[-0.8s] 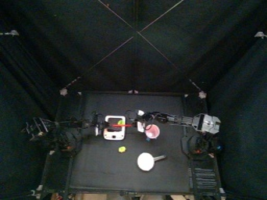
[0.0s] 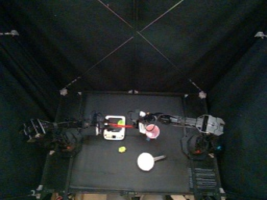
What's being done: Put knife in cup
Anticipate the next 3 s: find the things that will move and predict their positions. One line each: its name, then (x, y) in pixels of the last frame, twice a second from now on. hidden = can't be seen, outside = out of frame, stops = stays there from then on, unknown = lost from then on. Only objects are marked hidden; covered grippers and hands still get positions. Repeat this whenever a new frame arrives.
red plastic knife: (123, 126) (128, 129) (135, 128) (148, 130) (158, 132) stops
robot's right gripper: (134, 128) (140, 130) (148, 129) (162, 128) (171, 133) (170, 133) (168, 131)

